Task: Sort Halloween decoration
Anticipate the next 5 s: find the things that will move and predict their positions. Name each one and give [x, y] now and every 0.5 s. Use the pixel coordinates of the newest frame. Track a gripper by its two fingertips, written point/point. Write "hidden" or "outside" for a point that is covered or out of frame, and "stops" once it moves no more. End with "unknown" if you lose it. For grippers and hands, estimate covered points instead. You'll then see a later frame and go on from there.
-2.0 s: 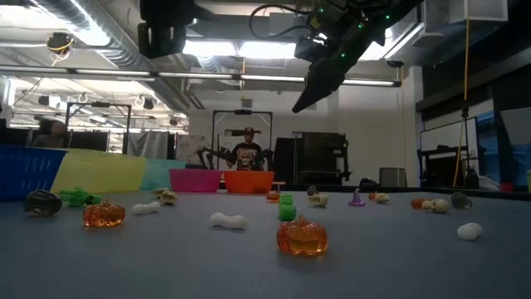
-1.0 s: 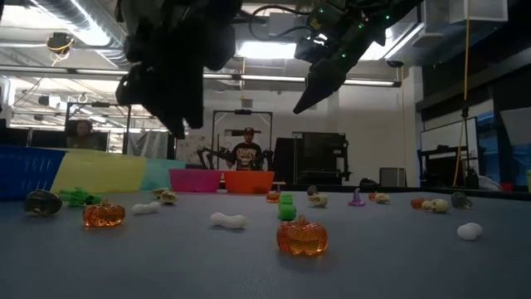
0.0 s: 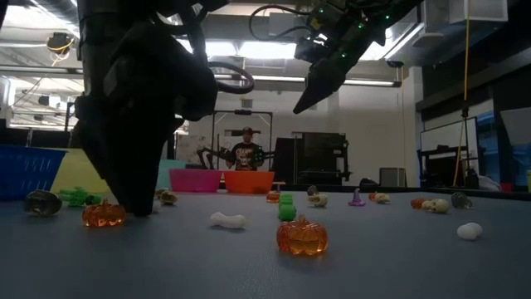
white toy bone: [146, 208] [147, 208] [154, 209] [164, 210] stops
robot's left gripper: [129, 217]/[141, 218] [130, 218]/[141, 218] [130, 220]/[135, 220] [134, 220]/[135, 220] [135, 218]/[137, 218] [131, 208]/[134, 206] [155, 196]/[157, 194] [170, 193]/[165, 192] [164, 199]/[154, 199] [168, 210]/[158, 211] [163, 211]/[162, 211]

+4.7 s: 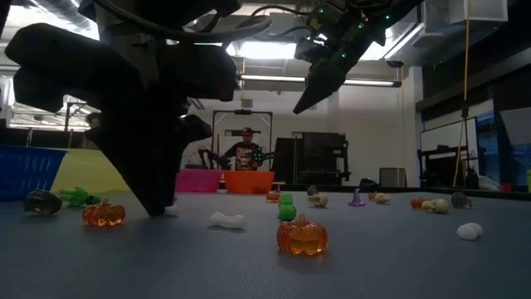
white toy bone: [166, 210] [166, 210] [168, 208] [169, 208] [171, 208] [171, 208] [171, 208] [170, 208] [171, 206] [181, 189] [173, 146]
robot's left gripper: [167, 211]/[158, 212] [163, 211]/[163, 211] [170, 197]/[170, 197] [175, 183]/[174, 183] [166, 197]/[158, 197] [175, 203]/[167, 203] [166, 212]/[157, 213] [163, 213]/[159, 213] [162, 213]/[161, 213] [170, 201]/[169, 201] [178, 137]/[178, 137]

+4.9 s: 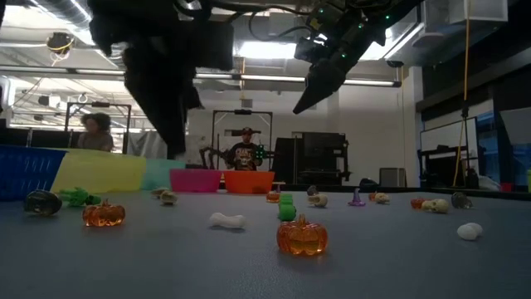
white toy bone: [182, 156] [137, 103] hidden hidden hidden hidden hidden hidden hidden hidden hidden
robot's left gripper: [182, 151]/[181, 151] [136, 108]/[136, 108] [110, 111]/[110, 111] [111, 114]/[111, 114] [112, 114]/[114, 116] [146, 119]/[151, 118] [190, 106]/[198, 101] [192, 100]/[198, 94] [186, 152]/[189, 151] [173, 188]/[175, 191] [162, 185]/[162, 189]

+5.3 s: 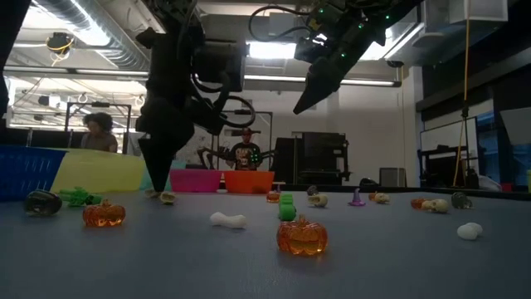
beige toy skull: [154, 194] [154, 194] [154, 194] [154, 194] [154, 194] [154, 194] [155, 194] hidden hidden [163, 190] [169, 167]
robot's left gripper: [160, 187]/[159, 190] [161, 187]/[155, 190] [150, 195]/[143, 199] [154, 197]/[148, 201] [153, 198]/[149, 201] [154, 199]/[151, 201] [154, 198]/[152, 200] [162, 196]/[160, 197] [161, 196]/[160, 197] [161, 196]/[160, 196] [175, 176]/[175, 176]

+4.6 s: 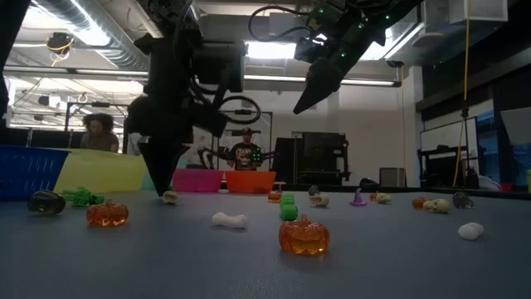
beige toy skull: [163, 190] [170, 162] [159, 129] [80, 102] [14, 89] hidden hidden hidden hidden hidden hidden
robot's left gripper: [164, 193]/[163, 194] [176, 174]/[175, 174] [160, 133]/[159, 132] [65, 102]/[63, 101] outside outside outside outside [54, 95]/[59, 94] [164, 73]/[172, 67] [212, 68]/[217, 62]
robot's right gripper: [295, 112]/[295, 113] [295, 112]/[296, 113] [295, 112]/[295, 113] [295, 112]/[296, 113] [296, 112]/[296, 113] [299, 115]/[299, 116] [301, 116]/[300, 117] [301, 116]/[300, 117] [299, 115]/[299, 116] [286, 105]/[284, 106] [281, 149]/[278, 148]

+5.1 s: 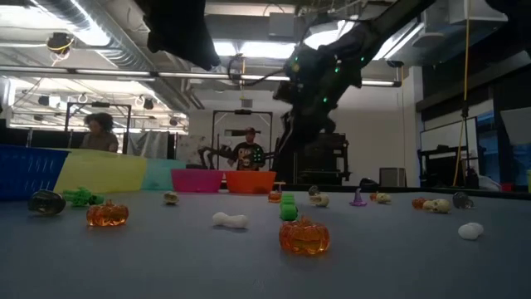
small orange witch hat: [280, 192] [280, 192] [280, 192] [280, 192] [280, 192] [277, 192] [276, 192] [276, 192] [269, 181] [262, 171] [250, 154]
robot's right gripper: [279, 158]/[276, 157] [281, 184]/[278, 181] [279, 190]/[276, 187] [278, 192]/[276, 189] [276, 191]/[274, 188] [271, 190]/[270, 187] [272, 195]/[271, 193] [272, 195]/[271, 194] [271, 195]/[271, 194] [269, 187]/[269, 187] [244, 152]/[244, 152]

